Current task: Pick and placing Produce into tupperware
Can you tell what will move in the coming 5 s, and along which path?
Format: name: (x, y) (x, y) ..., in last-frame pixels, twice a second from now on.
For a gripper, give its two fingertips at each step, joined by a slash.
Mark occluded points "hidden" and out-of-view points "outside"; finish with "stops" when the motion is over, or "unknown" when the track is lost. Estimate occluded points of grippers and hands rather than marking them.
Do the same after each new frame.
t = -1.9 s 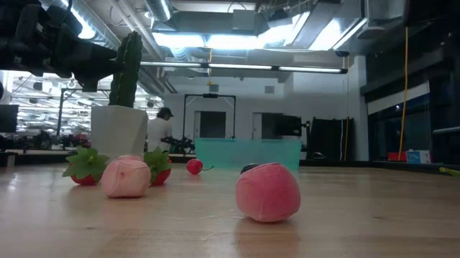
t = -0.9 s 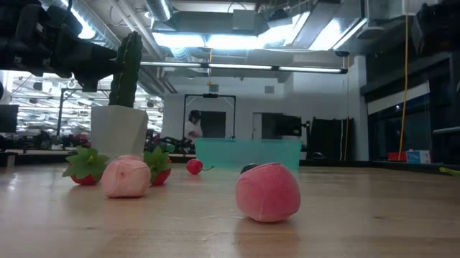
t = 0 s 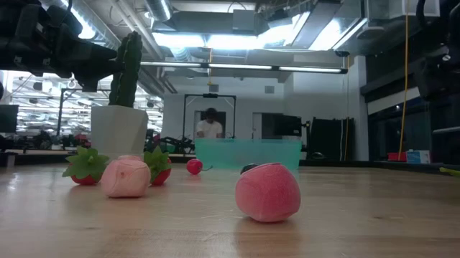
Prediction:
small red toy fruit: hidden hidden hidden (374, 91) (301, 77) (257, 107) (254, 128) hidden hidden hidden hidden
robot's right gripper: outside outside outside (442, 131)/(441, 134) (279, 69)/(283, 73) (246, 108)/(250, 110) (249, 130)/(253, 131) (249, 143)/(253, 145) (246, 148)/(251, 150) (251, 149)/(255, 151) (247, 148)/(254, 151)

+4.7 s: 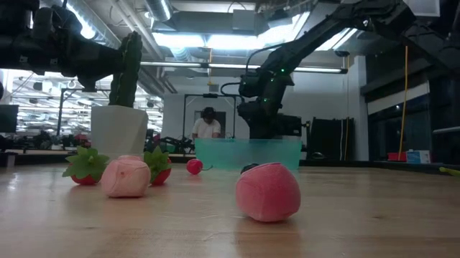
robot's right gripper: (250, 149)/(255, 151) (249, 143)/(256, 147) (256, 82)/(261, 88) (298, 56)/(299, 67) (333, 74)/(331, 85) (356, 84)/(348, 98) (394, 73)/(376, 93) (416, 82)/(399, 102) (459, 141)/(435, 157) outside/(440, 183) (459, 181)/(446, 186)

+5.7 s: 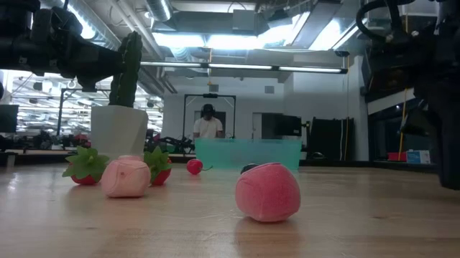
red strawberry with green stem: hidden hidden (344, 90) (247, 44) (245, 81) (245, 135) hidden hidden hidden hidden hidden
robot's right gripper: (456, 188)/(452, 189) (448, 173)/(446, 173) (298, 79)/(298, 79) (236, 37)/(236, 37) (238, 76)/(238, 76) (237, 130)/(238, 130) (239, 143)/(239, 143) (241, 148)/(241, 148) (240, 146)/(243, 148) (250, 120)/(254, 123) (269, 96)/(272, 101)

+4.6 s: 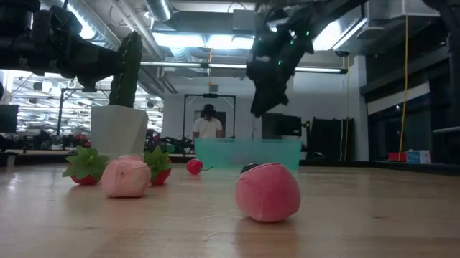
red cherry with stem: (195, 166) (195, 166) (195, 166) (195, 166) (195, 166) (195, 166) (195, 166) (195, 166) (195, 166) (195, 166) (173, 165)
robot's left gripper: (127, 67)/(122, 59) (127, 67)/(122, 59) (127, 67)/(122, 59) (127, 66)/(122, 57) (130, 47)/(123, 35) (154, 57)/(147, 47) (188, 83)/(180, 76) (214, 135)/(210, 134) (215, 156)/(212, 158) (214, 164)/(210, 167) (213, 168)/(209, 172)
robot's right gripper: (252, 113)/(256, 117) (275, 94)/(277, 100) (296, 101)/(297, 107) (310, 80)/(306, 88) (309, 79)/(306, 87) (308, 79)/(305, 87) (308, 79)/(305, 87) (315, 96)/(315, 101) (326, 73)/(323, 78) (324, 56)/(322, 63) (321, 52)/(318, 59)

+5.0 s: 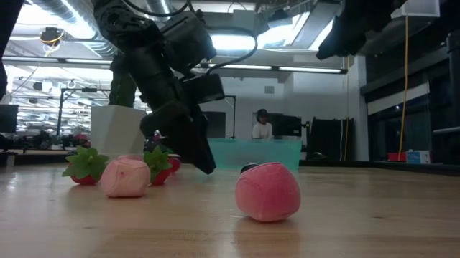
red cherry with stem: (173, 165) (176, 166) (176, 166) (176, 166) (176, 166) (176, 166) (186, 147) (210, 108) (223, 113) (218, 140) hidden
robot's left gripper: (213, 168)/(209, 172) (213, 156)/(209, 159) (202, 159)/(198, 161) (204, 162)/(202, 163) (204, 173)/(201, 176) (203, 174)/(202, 175) (205, 163)/(205, 163) (243, 92)/(243, 91) (241, 113)/(241, 113) (233, 144)/(233, 144) (230, 151)/(231, 150)

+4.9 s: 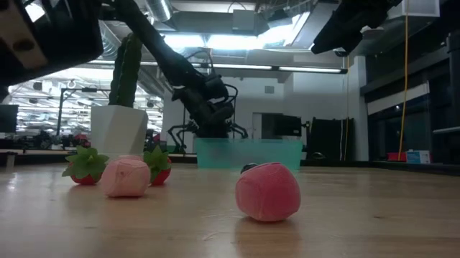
robot's left gripper: (230, 152)/(231, 152) (232, 132)/(235, 129) (203, 107)/(206, 104) (168, 68)/(168, 65) (146, 61)/(145, 55) (123, 66)/(118, 59) (115, 75)/(102, 66) (73, 60)/(49, 50) (87, 40)/(68, 27) (99, 37)/(86, 27) (105, 21)/(91, 9)
robot's right gripper: (316, 46)/(313, 53) (316, 46)/(313, 53) (316, 46)/(313, 53) (313, 42)/(311, 50) (311, 39)/(309, 47) (306, 33)/(304, 41) (297, 59)/(294, 74) (294, 109)/(288, 120) (283, 173)/(278, 172) (278, 194)/(275, 188) (278, 193)/(277, 191)

